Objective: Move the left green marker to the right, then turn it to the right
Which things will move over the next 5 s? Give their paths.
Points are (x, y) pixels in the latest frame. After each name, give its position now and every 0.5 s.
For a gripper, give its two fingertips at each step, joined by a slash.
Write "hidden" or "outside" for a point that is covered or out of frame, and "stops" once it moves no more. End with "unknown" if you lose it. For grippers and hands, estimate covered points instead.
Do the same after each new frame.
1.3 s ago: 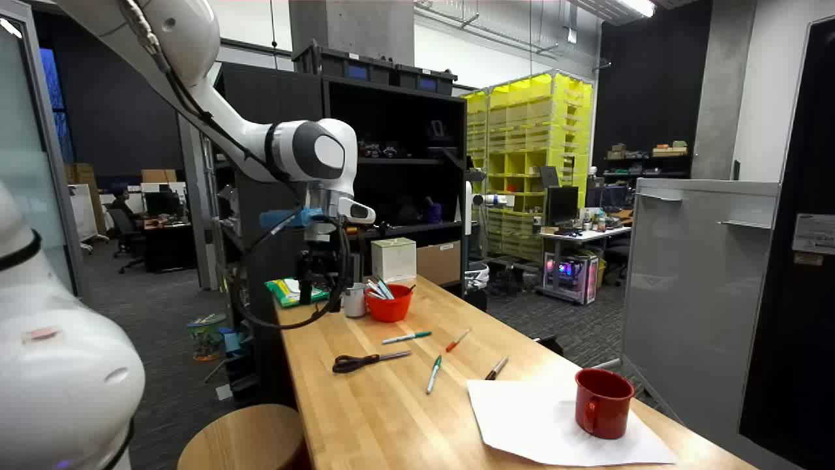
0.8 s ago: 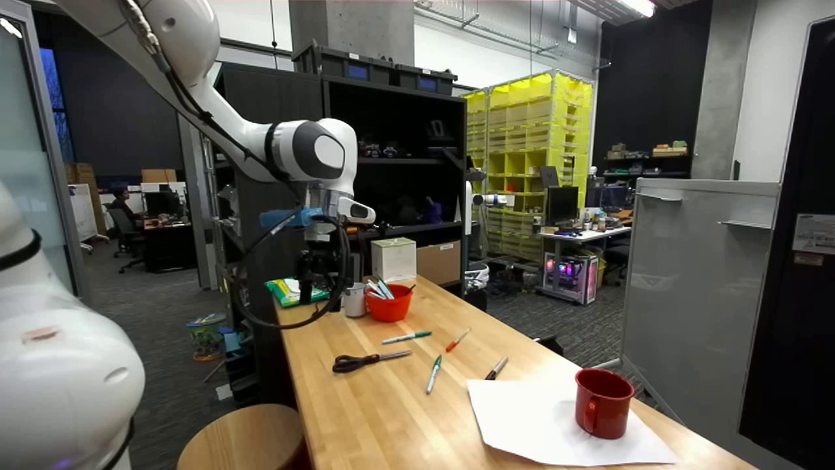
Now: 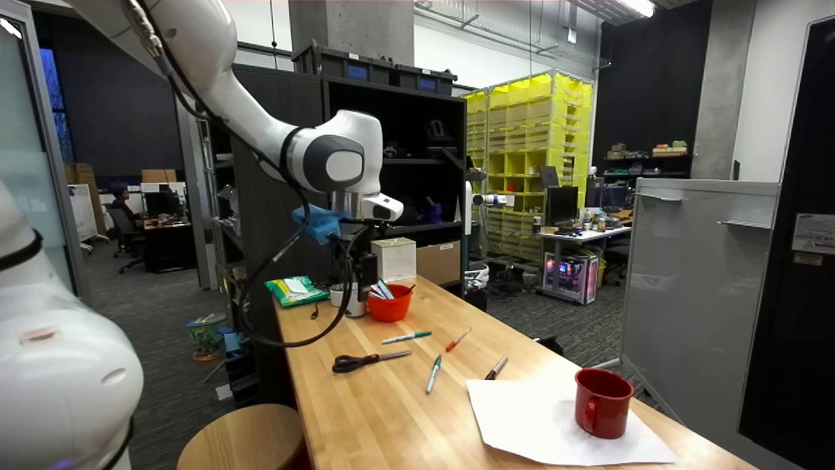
gripper: (363, 301)/(345, 283) (374, 299)/(358, 280) (375, 299)/(359, 280) (381, 312)/(364, 293) (390, 324)/(371, 306) (396, 328)/(377, 310) (403, 334)/(384, 316) (408, 338)/(389, 320) (411, 341)/(392, 324) stops

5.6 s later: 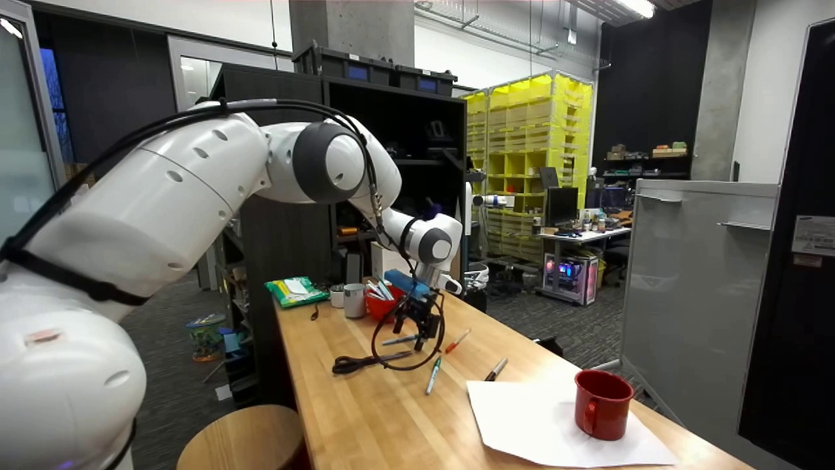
green marker: (407, 337) (407, 337) (409, 340) (411, 342) (420, 322) (425, 321) (427, 327) (432, 336) (439, 348) (447, 361) (460, 380)
gripper: (416, 348)/(397, 333) (420, 348)/(399, 336) (415, 346)/(404, 339) (411, 343)/(408, 341) (423, 325)/(420, 323) (428, 303)/(425, 301) (434, 310)/(432, 308) (421, 347)/(419, 343) (415, 361)/(414, 357) (428, 362)/(427, 358) (457, 385)/(455, 380)

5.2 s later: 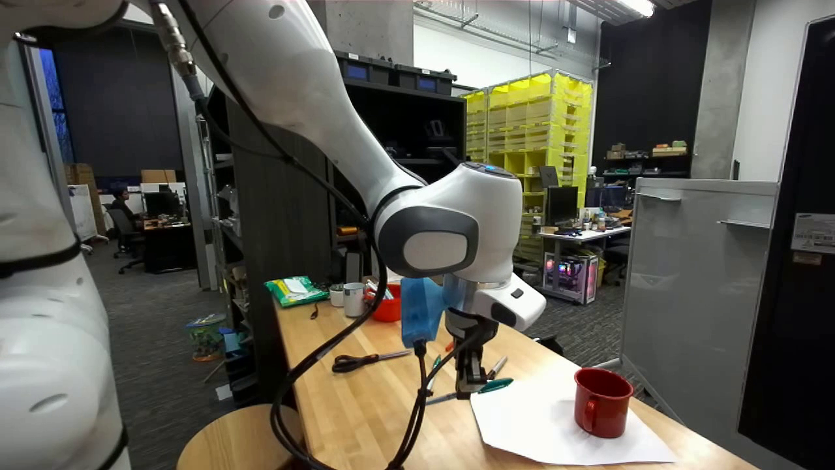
green marker: (468, 392) (478, 432) (488, 469) hidden hidden hidden hidden hidden hidden hidden hidden
gripper: (463, 399)/(462, 393) (476, 438)/(475, 431) outside/(482, 467) outside outside (461, 443)/(449, 398) (448, 439)/(444, 397) (451, 430)/(456, 388) (450, 434)/(456, 392) outside/(456, 431) outside

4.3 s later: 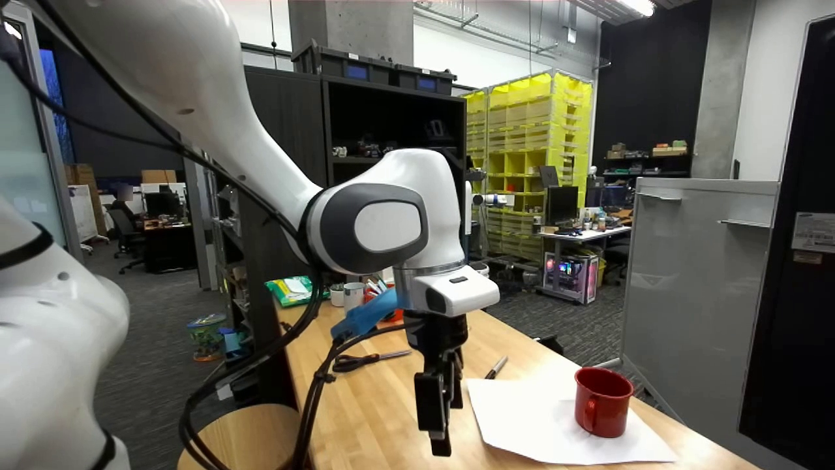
gripper: (445, 455)/(456, 411) outside/(454, 460) outside outside outside outside outside outside outside outside outside

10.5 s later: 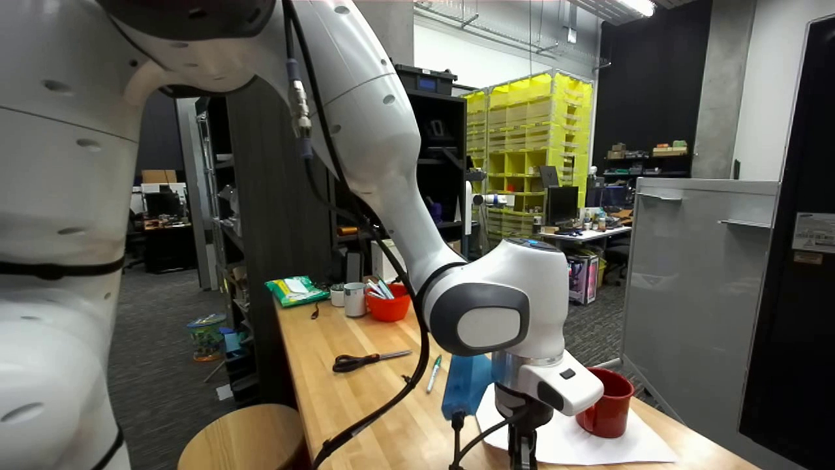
gripper: outside outside outside outside outside outside outside outside outside outside (544, 452)/(543, 451)

